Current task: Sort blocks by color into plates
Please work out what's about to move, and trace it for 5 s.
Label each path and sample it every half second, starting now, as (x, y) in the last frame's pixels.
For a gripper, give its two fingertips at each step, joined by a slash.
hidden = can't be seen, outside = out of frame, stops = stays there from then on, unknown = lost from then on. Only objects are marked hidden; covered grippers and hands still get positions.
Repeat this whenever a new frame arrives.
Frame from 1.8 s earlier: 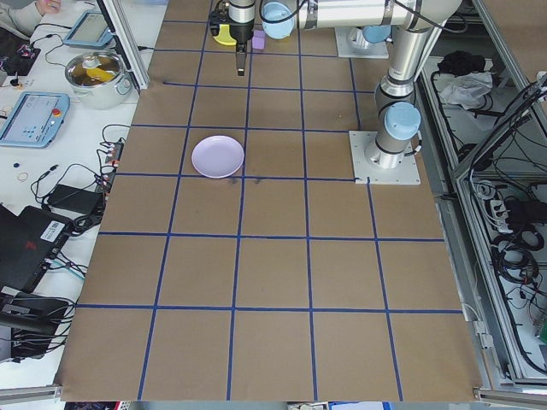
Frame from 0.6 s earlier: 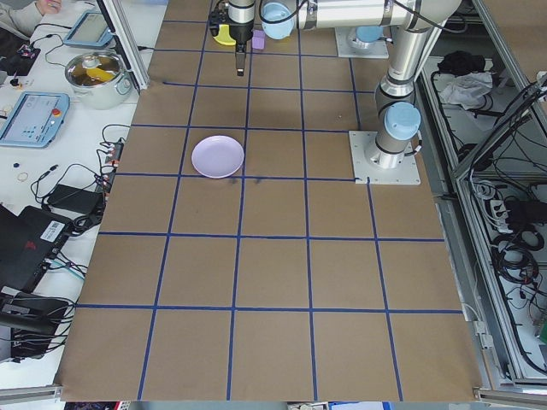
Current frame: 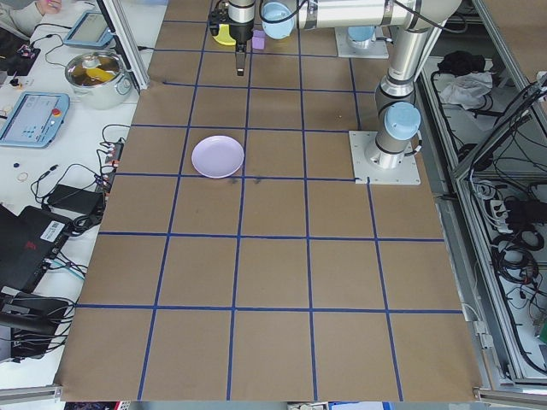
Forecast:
purple block: (258, 39) (258, 39) (258, 39) (258, 39) (258, 39) (258, 39) (258, 39) (258, 39) (261, 48) (264, 59) (268, 70)
right gripper: outside outside outside outside outside outside outside (256, 40)/(256, 32) (260, 50)/(259, 42) (265, 62)/(263, 54) (268, 71)/(266, 63)

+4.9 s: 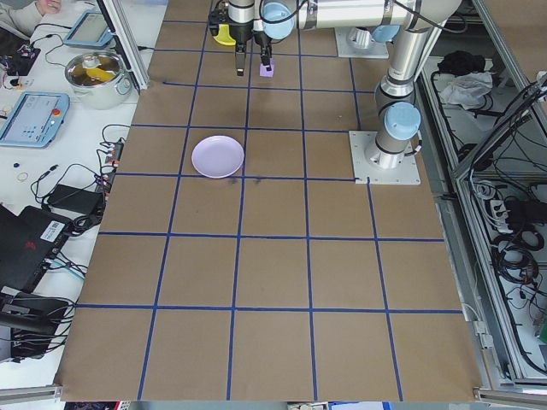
purple block: (267, 67) (272, 82) (277, 96) (281, 106) (281, 106) (281, 106) (281, 106) (281, 106) (281, 107) (266, 113) (243, 122)
left gripper: (241, 75)/(241, 72) (241, 76)/(241, 72) (241, 76)/(241, 73) (245, 80)/(245, 76) (258, 90)/(258, 83) (271, 99)/(271, 90) (277, 106)/(277, 96) (280, 111)/(280, 100) (280, 112)/(280, 103) (265, 118)/(266, 110) (241, 126)/(244, 119)

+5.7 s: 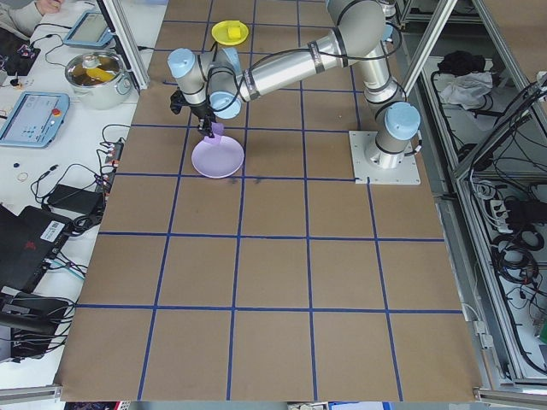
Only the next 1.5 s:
purple block: (214, 133) (213, 140) (213, 147) (212, 154)
left gripper: (210, 138)/(215, 131) (212, 134)/(217, 129) (213, 131)/(218, 127) (215, 127)/(220, 125)

